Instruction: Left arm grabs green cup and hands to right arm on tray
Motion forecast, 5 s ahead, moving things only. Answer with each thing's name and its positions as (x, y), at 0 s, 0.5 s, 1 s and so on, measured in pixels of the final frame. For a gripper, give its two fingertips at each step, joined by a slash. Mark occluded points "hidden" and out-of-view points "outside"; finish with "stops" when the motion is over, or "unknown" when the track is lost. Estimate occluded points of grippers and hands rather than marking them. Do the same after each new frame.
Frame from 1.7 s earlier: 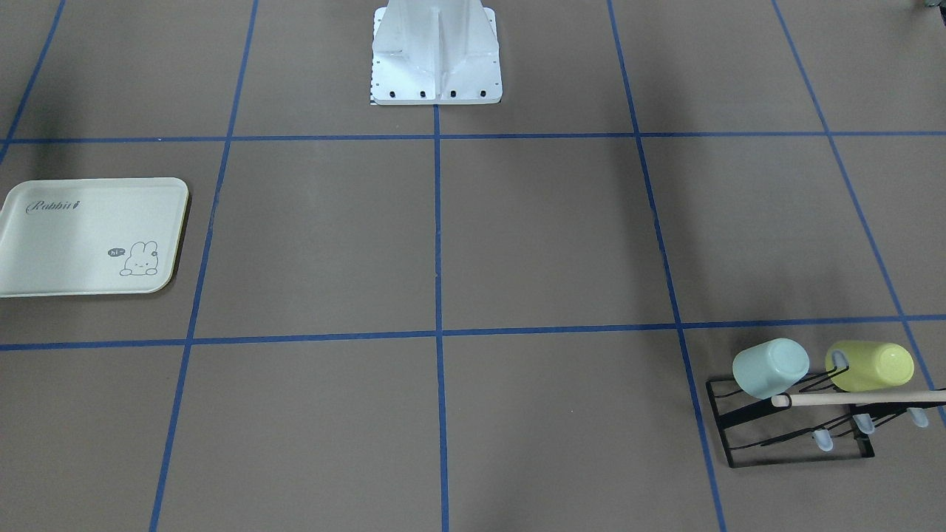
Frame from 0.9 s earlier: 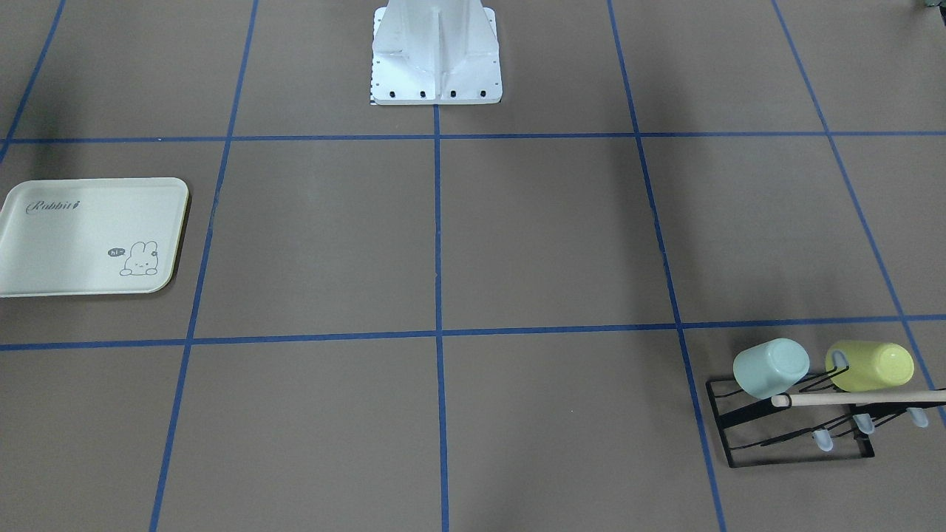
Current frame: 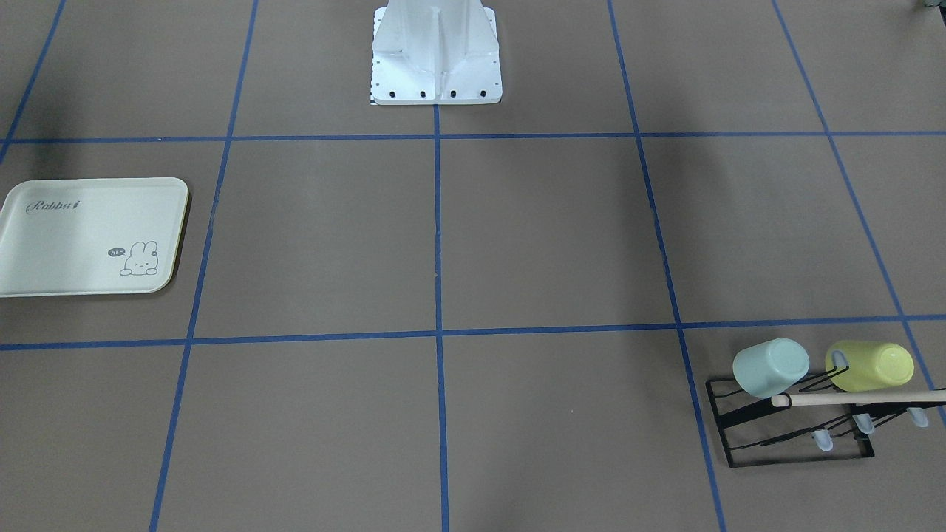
pale green cup: (770, 368) (770, 368) (770, 368) (770, 368) (770, 368) (770, 368) (770, 368) (770, 368) (771, 369) (771, 369) (785, 354)
robot's left gripper: outside outside outside (926, 320)/(861, 304) (841, 333)/(779, 326) (825, 349)/(762, 347) (815, 359)/(751, 358) (807, 359)/(744, 357) (804, 359)/(748, 357) (802, 359)/(750, 358) (800, 360)/(756, 359)

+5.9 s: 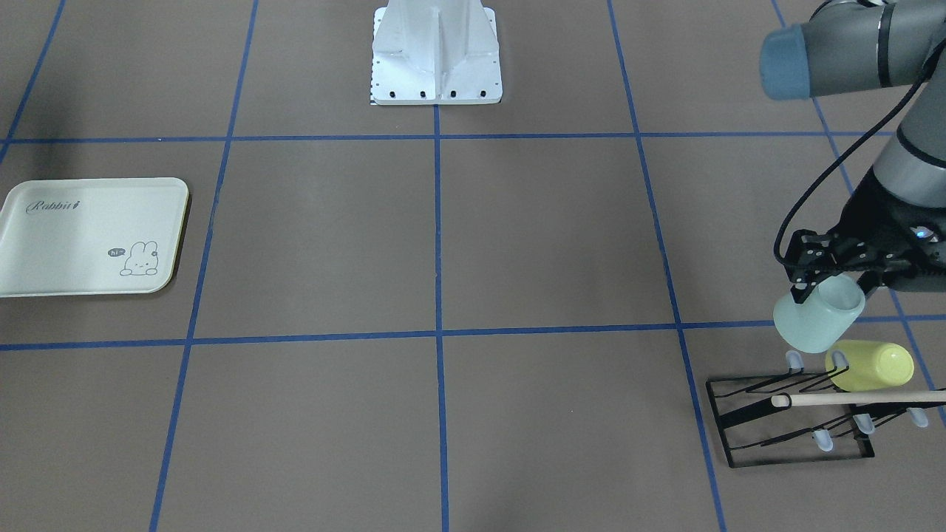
pale green cup: (819, 313) (815, 309) (755, 286) (689, 260) (618, 204) (544, 132) (474, 64) (459, 50) (445, 36) (434, 25) (426, 19)
robot's left gripper: (850, 300)/(797, 299) (849, 292)/(795, 291) (818, 293)/(770, 294) (730, 258)/(693, 258) (637, 184)/(609, 173) (550, 126)/(524, 106) (499, 64)/(476, 39) (469, 21)/outside (465, 35)/(452, 7) (461, 26)/outside (456, 21)/outside
robot's right gripper: outside outside outside (51, 226)/outside (100, 178)/(59, 212) (131, 123)/(103, 172) (201, 57)/(191, 121) outside/(277, 69) outside/(322, 21) outside/(351, 8) outside/(361, 11)

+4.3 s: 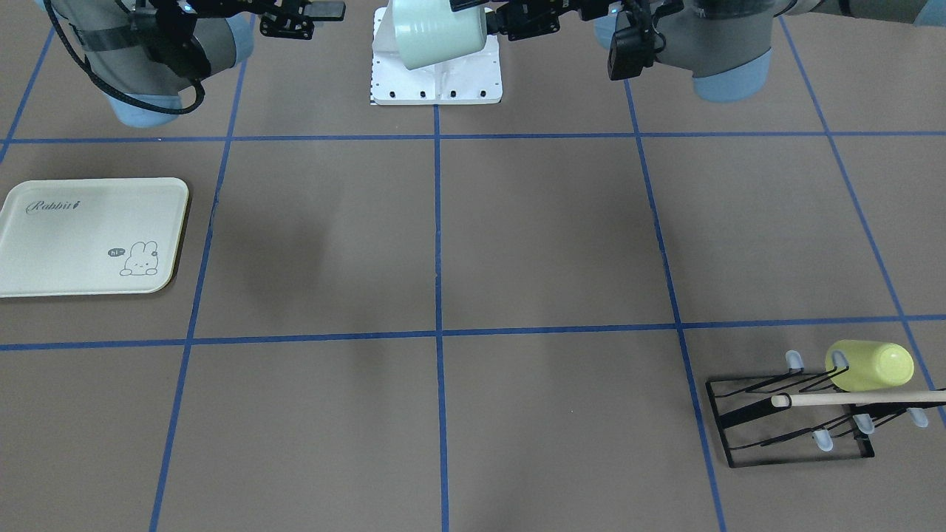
pale green cup: (438, 28) (430, 22) (422, 15) (414, 9) (411, 7) (408, 5) (405, 3) (405, 3) (404, 4) (397, 13) (366, 39)
robot's left gripper: (463, 32)/(450, 5) (460, 22)/outside (450, 17)/outside (439, 8)/outside (433, 4)/outside (433, 2)/outside (432, 1)/outside (432, 2)/outside outside outside (456, 32)/outside
robot's right gripper: outside/(343, 10) outside/(354, 10) outside/(367, 13) outside/(372, 14) outside/(385, 12) outside/(394, 12) outside/(399, 3) outside outside outside outside

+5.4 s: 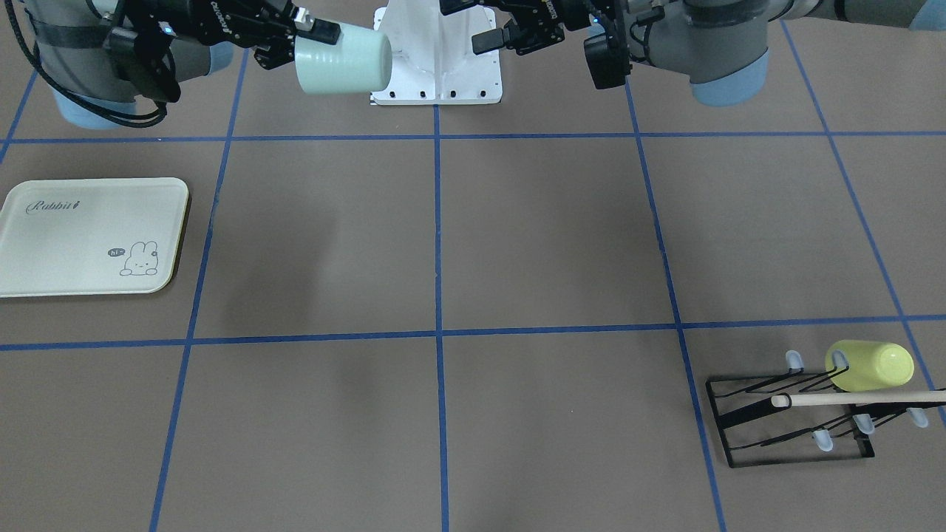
pale green cup: (343, 59) (280, 121) (218, 183) (154, 216) (101, 207) (76, 202) (52, 197) (52, 203) (63, 214) (74, 225) (77, 228)
robot's left gripper: (473, 49)/(443, 11) (494, 100)/(460, 70) (541, 160)/(500, 139) (596, 208)/(549, 190) (659, 225)/(601, 213) (742, 203)/(678, 189) (873, 206)/(806, 187) outside/(938, 180) outside stops
robot's right gripper: (339, 40)/(339, 43) (294, 137)/(294, 139) (227, 194)/(225, 195) (180, 217)/(178, 217) (128, 199)/(125, 199) (104, 187)/(101, 188) (84, 185)/(81, 185) (73, 205)/(70, 205) (76, 212)/(73, 212) (96, 225)/(92, 225) (119, 220)/(84, 225)

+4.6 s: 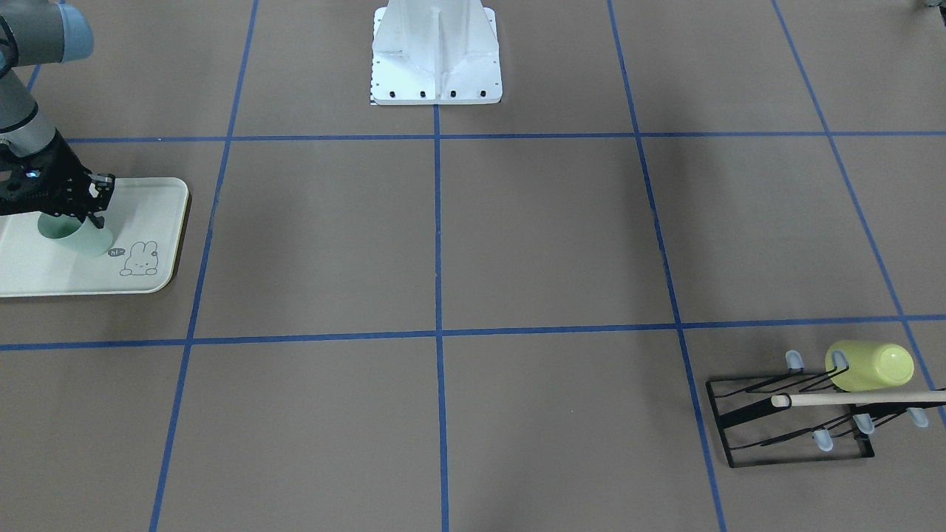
robot's right gripper: (100, 226)/(94, 227) (124, 214)/(77, 221) (95, 191)/(32, 198) outside outside outside stops

